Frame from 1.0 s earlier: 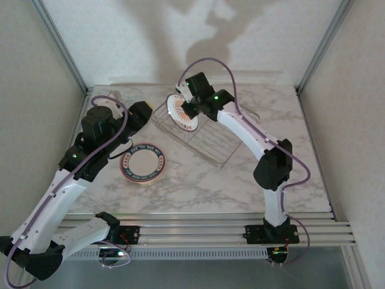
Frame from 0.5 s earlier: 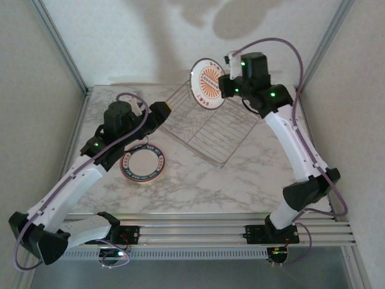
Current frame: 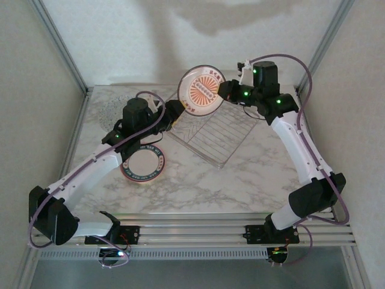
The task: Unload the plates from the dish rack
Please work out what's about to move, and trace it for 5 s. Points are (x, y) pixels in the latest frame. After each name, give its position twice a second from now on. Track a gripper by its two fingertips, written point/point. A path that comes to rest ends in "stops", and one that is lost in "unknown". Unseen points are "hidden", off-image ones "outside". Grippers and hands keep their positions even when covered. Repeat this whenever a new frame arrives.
white plate with orange sunburst: (202, 90) (199, 90) (193, 95) (173, 107) (146, 147) (143, 164) (143, 166) (143, 165) stops
robot's left gripper: (180, 114)/(186, 106) (186, 109)/(187, 107) (186, 107)/(186, 107) (162, 120)/(162, 120) (136, 163)/(136, 162) (136, 178)/(137, 177) (138, 178)/(138, 177) (137, 179)/(138, 175) (136, 180)/(137, 173) (135, 183)/(136, 171) (119, 160)/(125, 138)
robot's right gripper: (217, 90)/(218, 90) (212, 94)/(213, 95) (212, 94)/(217, 98) (211, 100)/(223, 98) (199, 130)/(211, 116) (194, 141)/(204, 123) (190, 146)/(198, 128) (190, 146)/(197, 128) (189, 144)/(197, 127) (189, 144)/(197, 127) (198, 123)/(215, 106)

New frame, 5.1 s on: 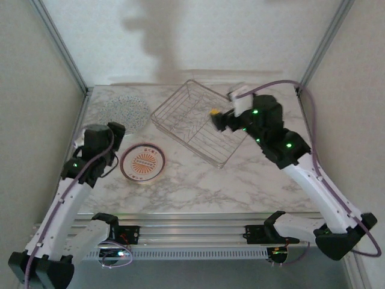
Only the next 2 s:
robot's left gripper: (110, 150)/(118, 129) (82, 157)/(99, 141) (87, 160)/(106, 149) (93, 143)/(112, 133) (98, 144)/(118, 137)
robot's right gripper: (214, 110)/(238, 97) (263, 150)/(287, 155) (253, 143)/(274, 145) (254, 139)/(274, 142) (255, 139)/(275, 142)

